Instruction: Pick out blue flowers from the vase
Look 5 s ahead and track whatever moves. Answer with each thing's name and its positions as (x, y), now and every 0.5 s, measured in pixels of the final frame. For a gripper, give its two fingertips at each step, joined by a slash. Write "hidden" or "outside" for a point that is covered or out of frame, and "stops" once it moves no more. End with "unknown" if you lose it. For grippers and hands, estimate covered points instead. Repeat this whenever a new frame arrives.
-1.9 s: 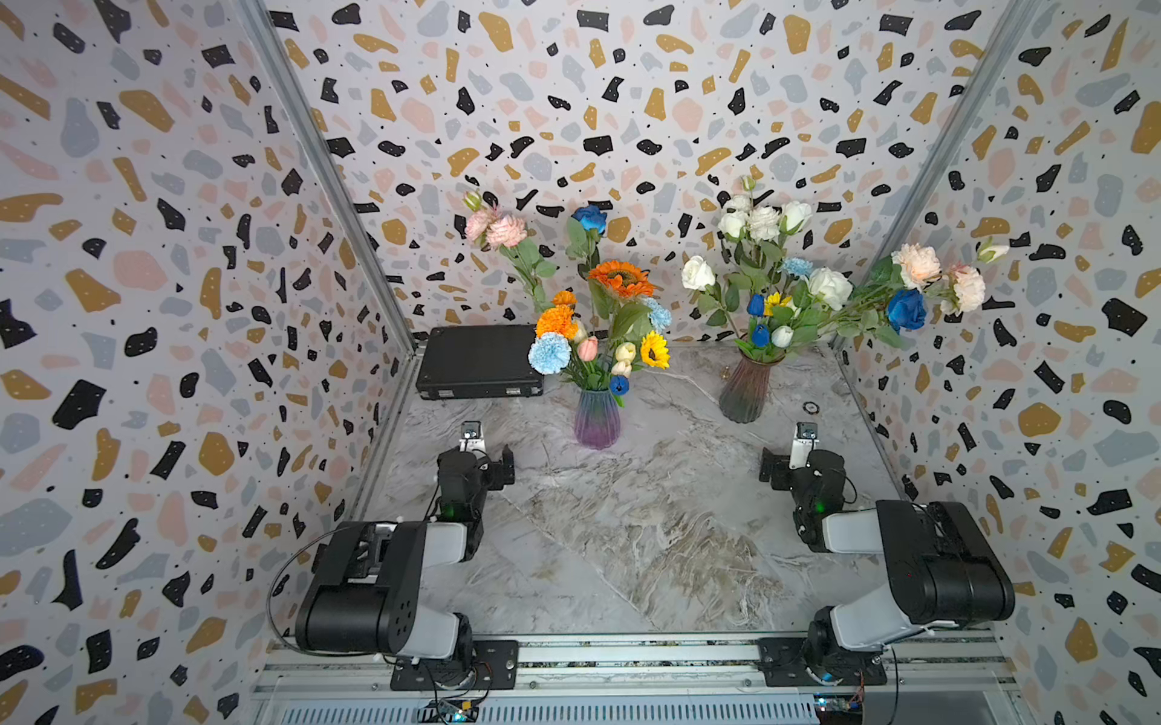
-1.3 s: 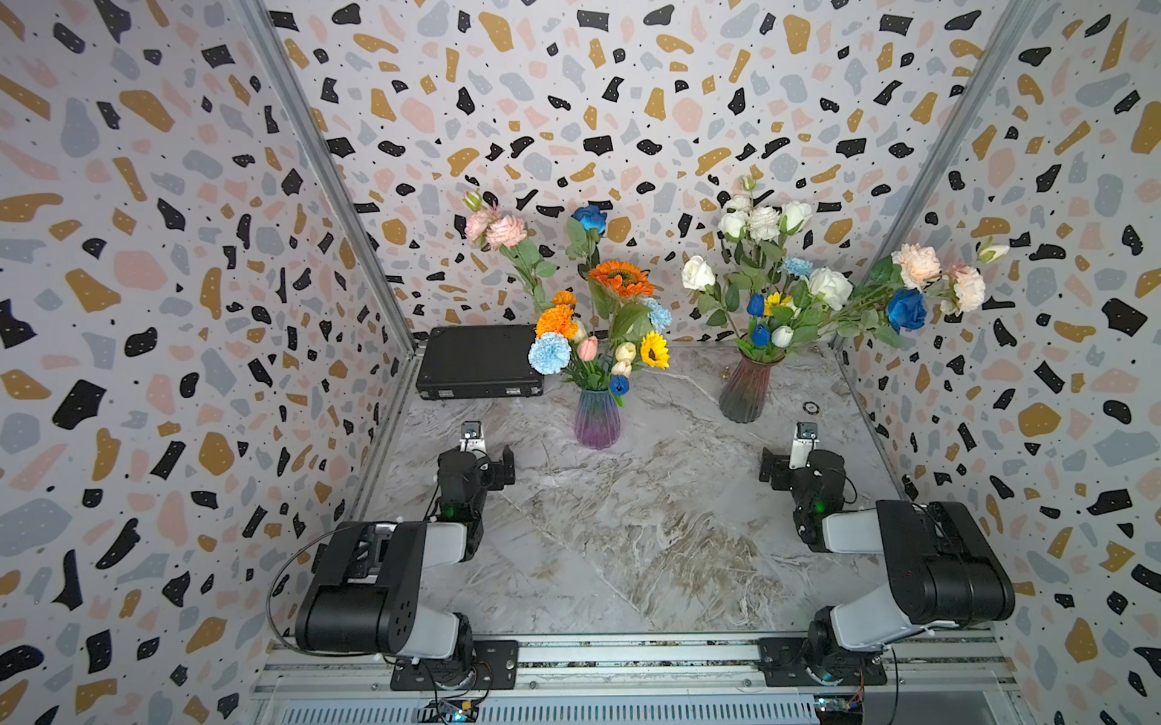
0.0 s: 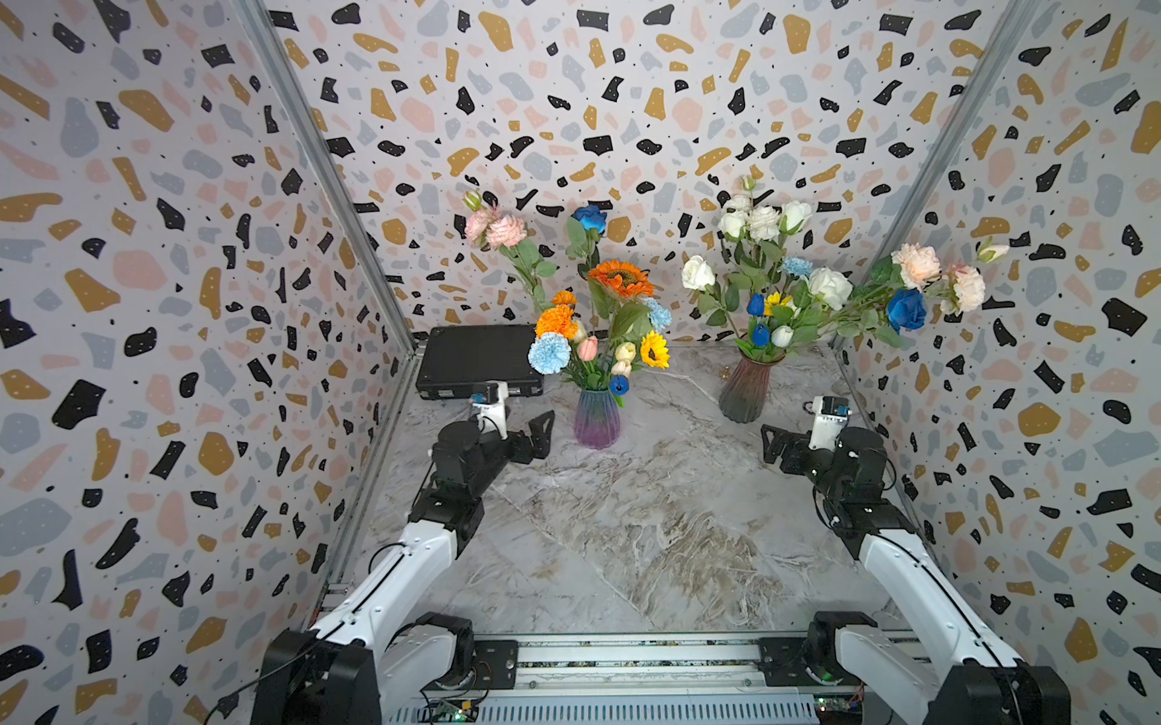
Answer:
blue tulip: (613, 390) (613, 390) (613, 390) (613, 390) (607, 385) (595, 379) (590, 377) (591, 377) (590, 376) (593, 372) (599, 371)
robot's left gripper: (503, 409)/(546, 413) (550, 417)/(589, 429) (561, 402)/(601, 416) (539, 390)/(583, 404) (500, 399)/(547, 406) (484, 411)/(526, 406) (504, 363)/(542, 362) (526, 350)/(559, 354) (540, 347)/(570, 353) (550, 341)/(577, 347) (561, 342)/(585, 348)
robot's right gripper: (764, 427)/(806, 433) (692, 439)/(726, 426) (654, 437)/(687, 417) (619, 414)/(650, 391) (602, 389)/(629, 370) (597, 366)/(621, 349) (592, 369)/(618, 348) (590, 378)/(613, 356) (581, 372)/(603, 352) (585, 361)/(597, 351) (597, 336)/(614, 323)

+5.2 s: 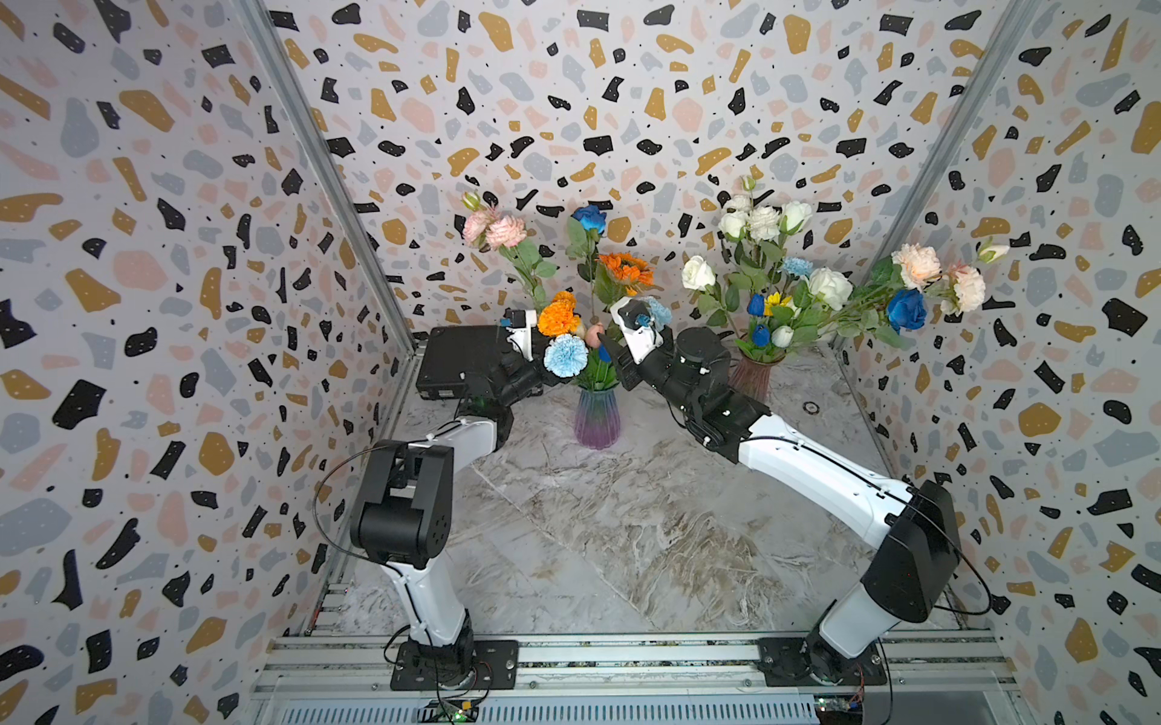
light blue carnation: (573, 370) (566, 370) (565, 368) (568, 370) (571, 371) (579, 373) (579, 373) (580, 369) (584, 357) (619, 315) (723, 318)
robot's left gripper: (563, 339)/(588, 345) (568, 341)/(585, 345) (571, 340)/(583, 343) (571, 342)/(583, 346) (572, 343)/(586, 348) (578, 356)/(593, 360) stops
robot's right gripper: (599, 333)/(614, 321) (595, 367)/(616, 350) (591, 378)/(611, 363) (599, 376)/(620, 361) (624, 366)/(651, 347) (595, 405)/(614, 386) (583, 394)/(599, 374) (568, 379)/(584, 361) (571, 360)/(572, 359) (603, 320)/(604, 318) (697, 312)/(698, 309)

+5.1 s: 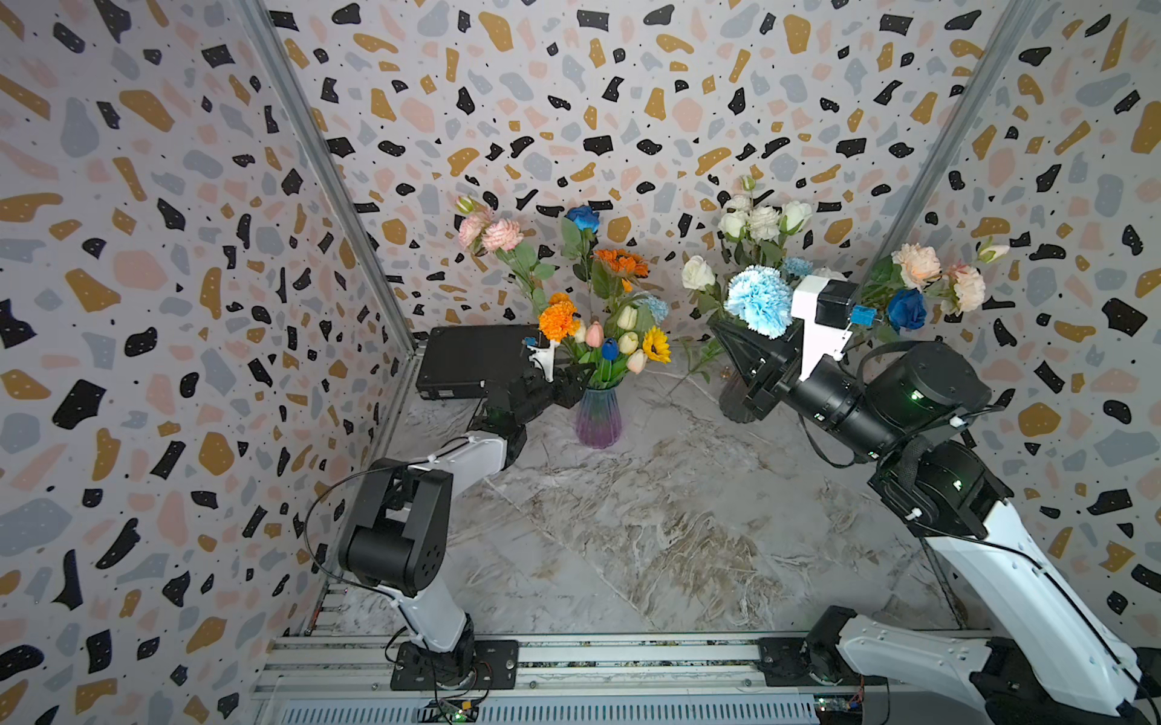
light blue carnation: (744, 319) (701, 377) (680, 415) (669, 431) (666, 441) stops
robot's right gripper: (710, 319)/(712, 317) (700, 372)/(702, 371) (677, 387)/(678, 387) (662, 408)/(664, 409) (655, 397)/(676, 397) (659, 388)/(678, 384) (621, 385)/(635, 378) (612, 374)/(626, 367) (614, 365)/(626, 360) (612, 360)/(620, 356) (618, 353)/(619, 353)

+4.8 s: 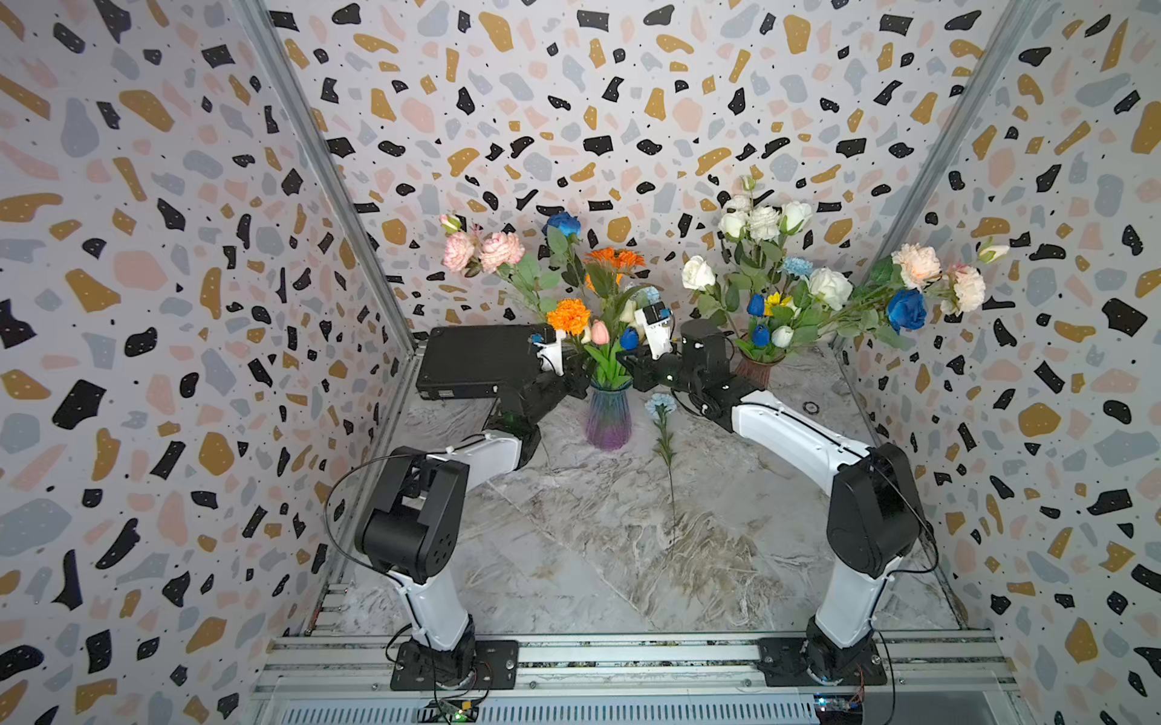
blue tulip: (622, 359) (628, 351) (633, 346) (653, 345) (695, 366) (688, 419) (685, 440) (685, 450) stops
robot's right gripper: (617, 354)/(618, 353) (627, 336)/(630, 335) (624, 344)/(627, 342) (657, 317)/(660, 315) (705, 338)/(708, 336) (680, 394)/(682, 393) (667, 414)/(676, 414) (675, 388)/(687, 385) (618, 349)/(627, 339) (582, 328)/(590, 317) (581, 327)/(590, 317)

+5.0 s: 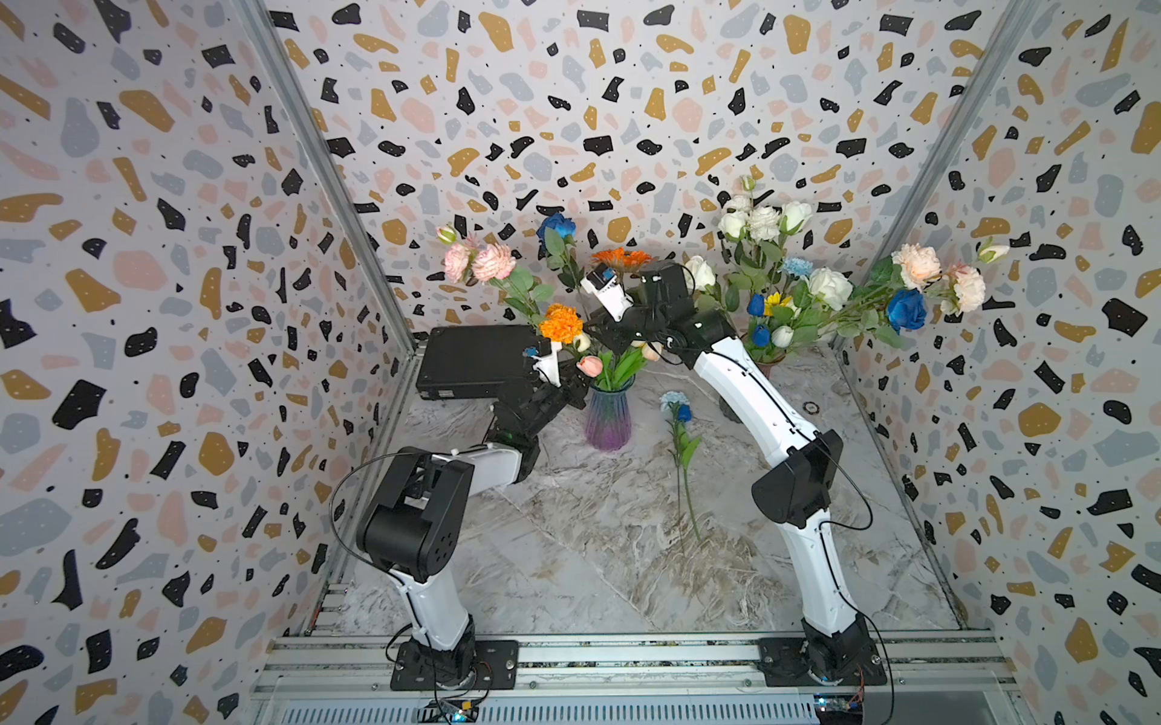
long-stemmed blue rose: (568, 277) (561, 279) (558, 281) (550, 285) (551, 260) (551, 243) (548, 269) (546, 297) (539, 301) (528, 294) (532, 274)
robot's right gripper: (581, 327)/(590, 317) (577, 318)/(587, 308) (571, 319)/(582, 308) (574, 314)/(575, 313) (573, 308)/(574, 307) (570, 272)/(571, 271) (567, 309)/(568, 307) (570, 338)/(571, 337) (571, 336)/(572, 335) (567, 321)/(568, 320) (576, 307)/(577, 305)

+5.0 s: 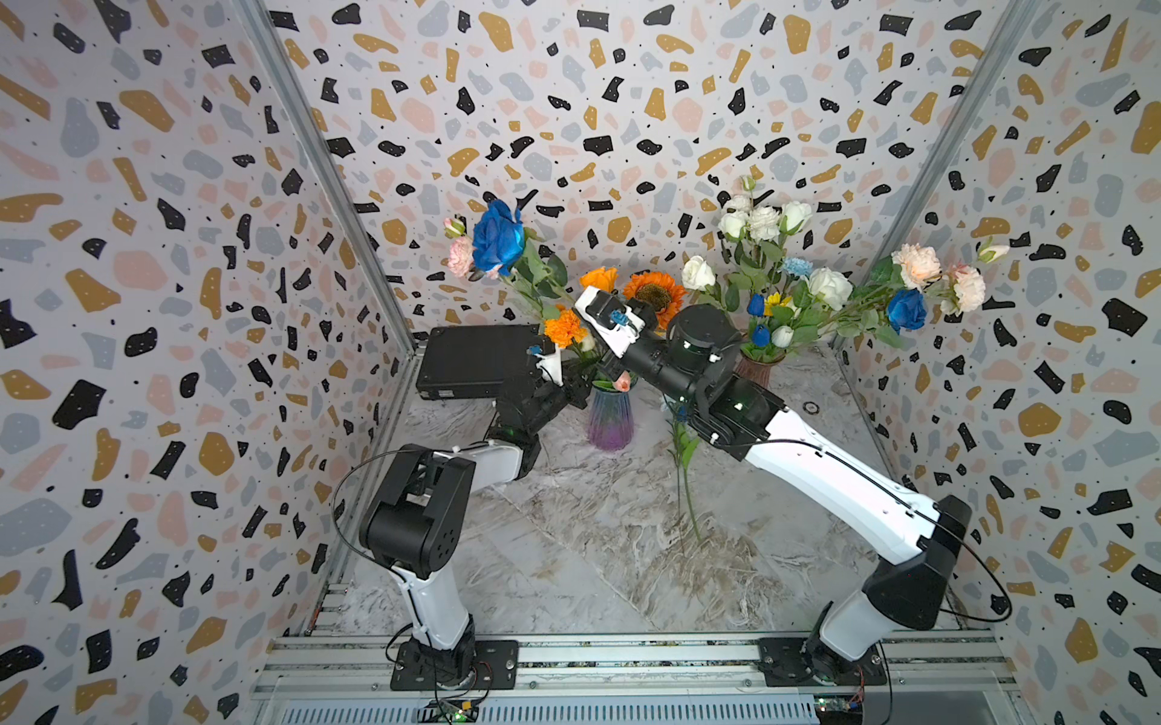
long-stemmed blue rose: (528, 274) (594, 278) (655, 263) (691, 340) (727, 363) (698, 393) (700, 386) (698, 413) stops
robot's left gripper: (595, 359)/(601, 361) (592, 358)/(602, 362) (583, 360)/(606, 367) (575, 351)/(603, 363) (568, 359)/(597, 373) (576, 363)/(606, 379) (586, 371)/(616, 389) (587, 377)/(617, 393) (589, 381)/(619, 397) (592, 375)/(622, 390) (591, 373)/(622, 388)
robot's right gripper: (572, 310)/(574, 308) (611, 311)/(612, 309) (665, 329)/(667, 327) (714, 371)/(716, 371) (725, 400)/(727, 400) (705, 414)/(707, 414) (698, 394)/(699, 394) (678, 407)/(697, 402) (655, 365)/(684, 359) (644, 349)/(670, 345) (620, 353)/(646, 344)

